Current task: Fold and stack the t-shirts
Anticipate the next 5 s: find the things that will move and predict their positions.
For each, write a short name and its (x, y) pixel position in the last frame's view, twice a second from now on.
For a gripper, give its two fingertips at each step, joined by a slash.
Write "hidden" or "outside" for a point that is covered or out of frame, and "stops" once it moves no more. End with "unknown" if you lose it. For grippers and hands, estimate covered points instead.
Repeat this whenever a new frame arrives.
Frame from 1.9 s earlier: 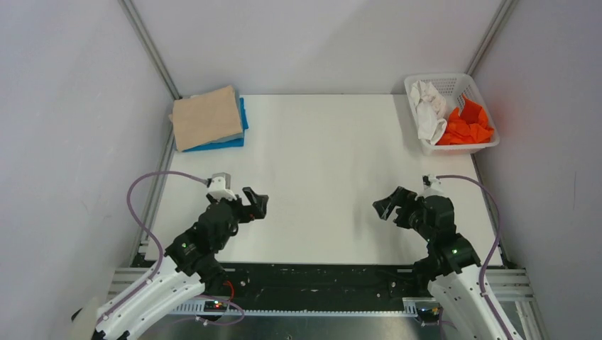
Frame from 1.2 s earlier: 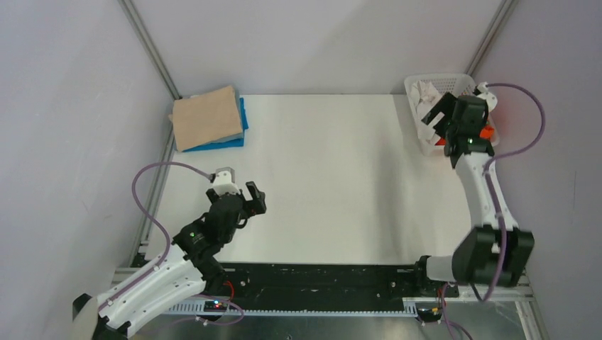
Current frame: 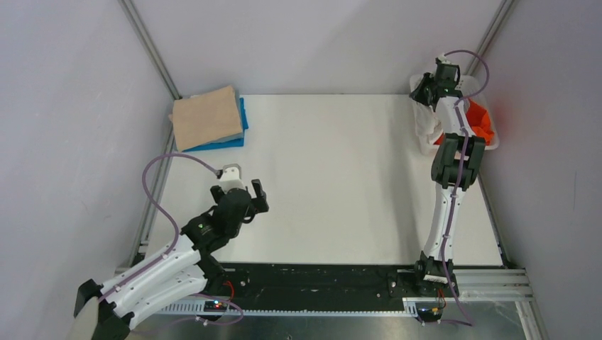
white t-shirt: (427, 114) (436, 104) (432, 108) (428, 114) (429, 59) (349, 107) (320, 178) (320, 195) (320, 195) (318, 195) (309, 194)
robot's left gripper: (237, 197)/(263, 193) (236, 196)/(262, 191) (235, 196)/(262, 191) (235, 196)/(261, 192) (234, 195)/(260, 190) (232, 196)/(256, 190) (231, 212)/(255, 202) (258, 220)/(282, 216) (279, 225)/(298, 223) (296, 220)/(296, 220) (279, 200)/(279, 200)
robot's right gripper: (415, 96)/(417, 97) (431, 77)/(433, 78) (421, 84)/(423, 85) (412, 102)/(414, 103) (429, 49)/(431, 50) (356, 40)/(358, 39) (315, 176)/(339, 176) (344, 180)/(371, 182) (347, 210)/(371, 211) (343, 218)/(363, 217) (351, 211)/(351, 211)

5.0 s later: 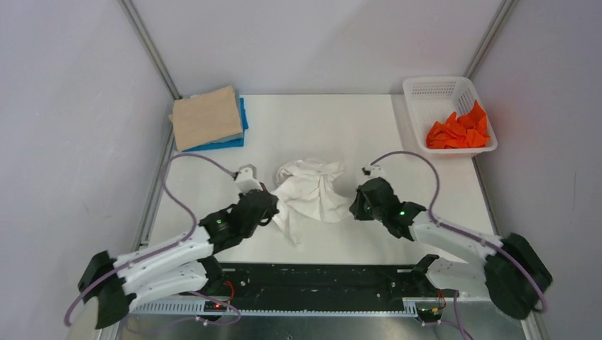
white t-shirt: (309, 194) (298, 179) (295, 129) (293, 79) (311, 172) (322, 192) (325, 197) (325, 197) (325, 197) (324, 192) (318, 191)
robot's left gripper: (276, 197)/(276, 197) (228, 162)/(228, 162) (227, 110)/(227, 110) (216, 46)/(216, 46) (259, 195)/(261, 195) (266, 221)/(291, 220) (296, 159)/(323, 163) (314, 151)/(336, 161) (311, 156)/(317, 158) (276, 156)/(276, 156) (230, 216)/(231, 215)
robot's right gripper: (352, 208)/(352, 208) (384, 160)/(384, 160) (379, 113)/(379, 113) (405, 64)/(405, 64) (390, 189)/(390, 189) (394, 205)/(419, 219) (356, 215)/(382, 220) (355, 226)/(380, 233) (357, 223)/(381, 232) (370, 204)/(390, 218) (378, 205)/(399, 220)

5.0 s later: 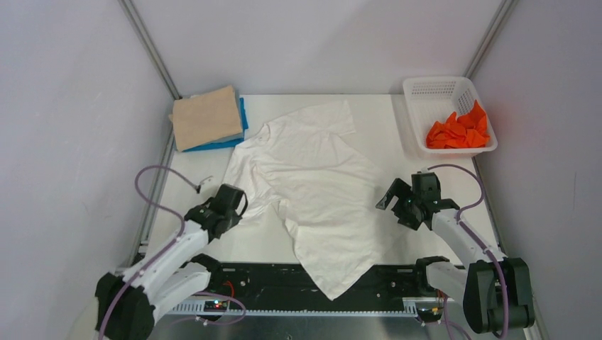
white t-shirt: (318, 191) (318, 192) (318, 193) (318, 190) (315, 182) (315, 176) (315, 176) (315, 177) (316, 181) stops
robot's left gripper: (227, 219)/(230, 218) (195, 230)/(208, 215) (229, 185)/(253, 172) (267, 171)/(291, 167) (256, 188)/(279, 180) (267, 196)/(290, 187) (269, 168)/(293, 160) (266, 174)/(289, 165) (266, 174)/(288, 164) (254, 177)/(277, 165) (243, 250)/(268, 245)
robot's right gripper: (378, 205)/(399, 220) (387, 207)/(409, 222) (385, 196)/(409, 209) (372, 200)/(395, 212) (366, 150)/(388, 159) (366, 126)/(389, 132) (348, 185)/(373, 189) (353, 197)/(377, 205) (366, 208)/(388, 220) (380, 208)/(402, 222) (393, 205)/(413, 223)

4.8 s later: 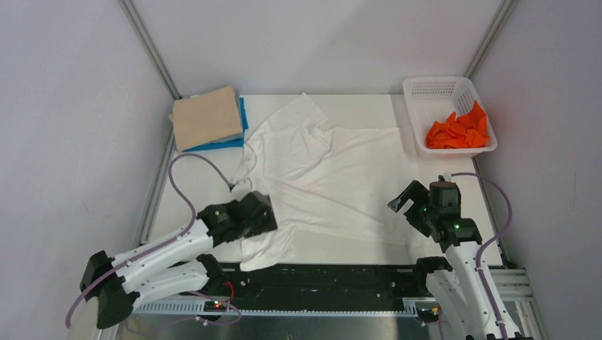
robot's left gripper: (247, 229)/(274, 222) (242, 263)/(260, 260) (247, 268)/(256, 267) (252, 261)/(252, 261) (255, 252)/(255, 252) (256, 243)/(256, 243) (255, 241)/(255, 241) (263, 260)/(263, 260) (267, 272)/(267, 272) (265, 228)/(265, 228) (253, 194)/(253, 194)
robot's right gripper: (390, 204)/(410, 221) (398, 205)/(419, 223) (407, 207)/(424, 230) (394, 221)/(411, 243) (393, 228)/(409, 252) (408, 217)/(417, 238) (408, 229)/(408, 229) (411, 230)/(411, 230) (407, 234)/(407, 234) (410, 232)/(410, 232) (411, 215)/(411, 215)

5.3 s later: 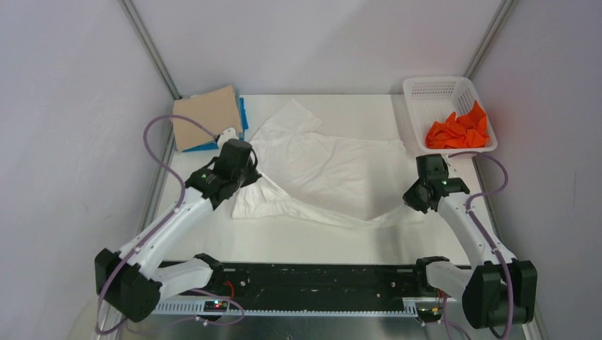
white t-shirt: (322, 172) (322, 172) (322, 172) (322, 173) (321, 181) (317, 196) (314, 202) stops
robot's left gripper: (254, 172)/(254, 172) (258, 149)/(264, 147) (240, 161)/(266, 153) (244, 203)/(267, 193) (237, 218)/(257, 202) (233, 238)/(251, 219) (227, 243)/(248, 225) (245, 219)/(268, 206) (256, 221)/(273, 213) stops
robot's right gripper: (408, 202)/(408, 202) (405, 188)/(410, 193) (401, 174)/(423, 190) (390, 189)/(410, 204) (396, 196)/(414, 214) (398, 210)/(416, 230) (397, 209)/(414, 228) (378, 212)/(400, 225) (381, 211)/(404, 224) stops

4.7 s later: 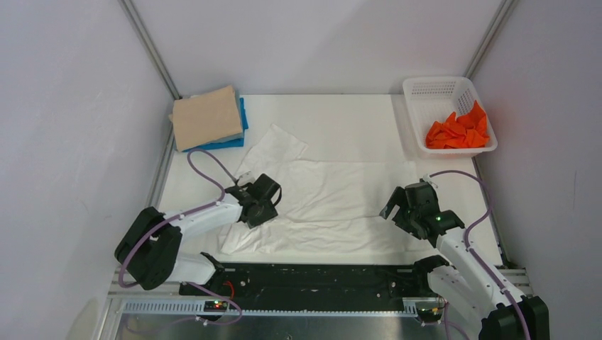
robot's left gripper: (260, 222)/(272, 216) (259, 220)/(272, 214) (261, 221)/(272, 216) (262, 223)/(271, 218) (267, 218)/(272, 215) (277, 207)/(280, 206) (287, 199)/(289, 198) (286, 196)/(303, 193) (268, 152)/(293, 145) (265, 117)/(287, 112) (267, 120)/(286, 110)
robot's right gripper: (382, 213)/(404, 227) (382, 214)/(405, 227) (382, 214)/(405, 227) (382, 215)/(405, 228) (382, 215)/(405, 229) (381, 215)/(405, 229) (383, 214)/(406, 228) (383, 214)/(407, 228) (400, 193)/(422, 209) stops

